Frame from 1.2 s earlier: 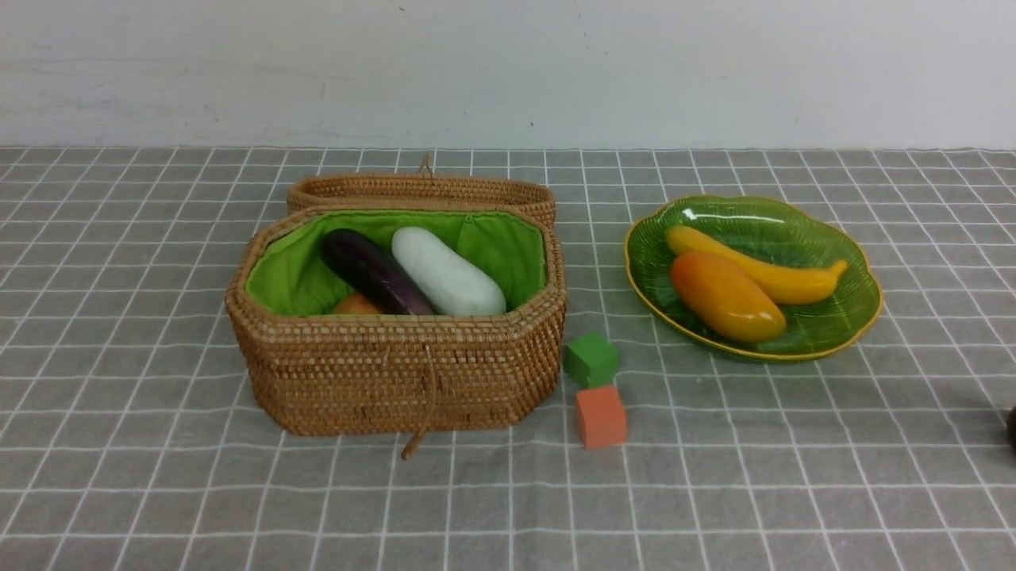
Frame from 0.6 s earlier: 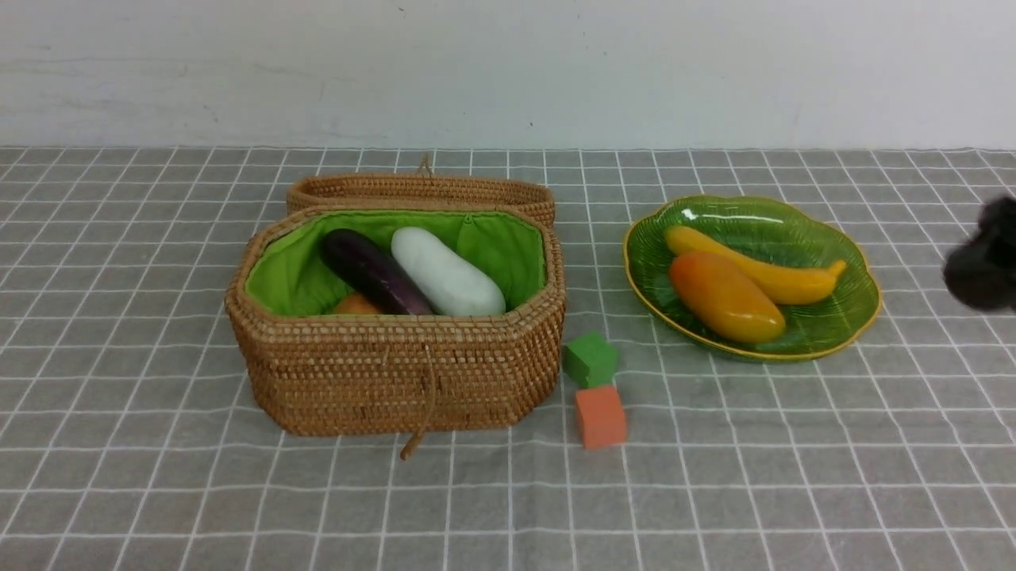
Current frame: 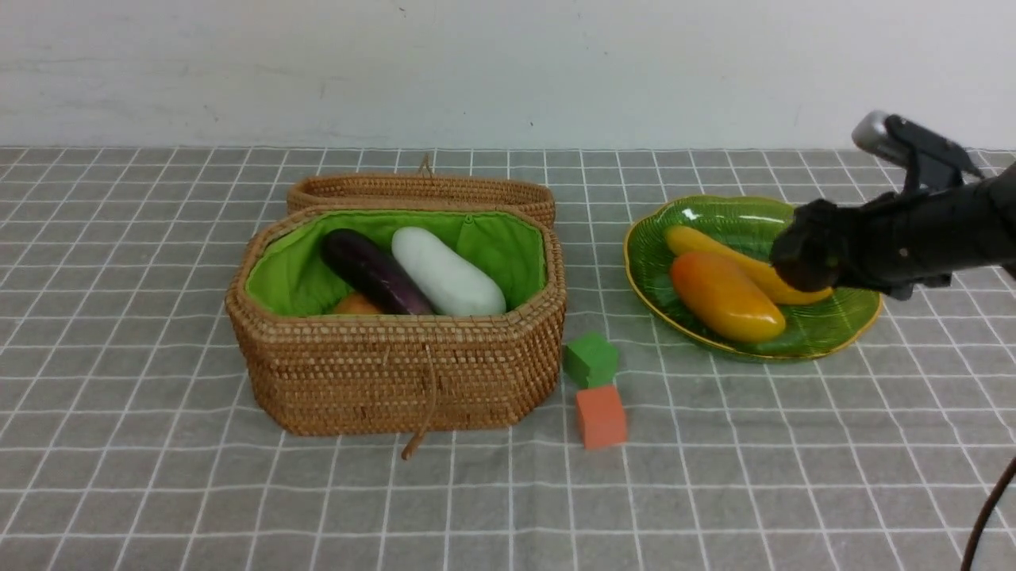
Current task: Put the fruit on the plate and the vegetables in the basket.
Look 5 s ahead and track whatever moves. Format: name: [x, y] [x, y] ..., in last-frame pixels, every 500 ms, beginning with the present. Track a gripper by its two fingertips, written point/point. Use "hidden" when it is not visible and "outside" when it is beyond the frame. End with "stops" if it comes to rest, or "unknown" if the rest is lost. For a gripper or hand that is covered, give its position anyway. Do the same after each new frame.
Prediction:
dark purple mangosteen: [805, 257] [764, 303] [781, 311] stops
orange mango: [727, 295] [694, 290] stops
robot's right gripper: [774, 260]/[827, 279] [781, 273]/[846, 293] outside outside outside outside outside stops

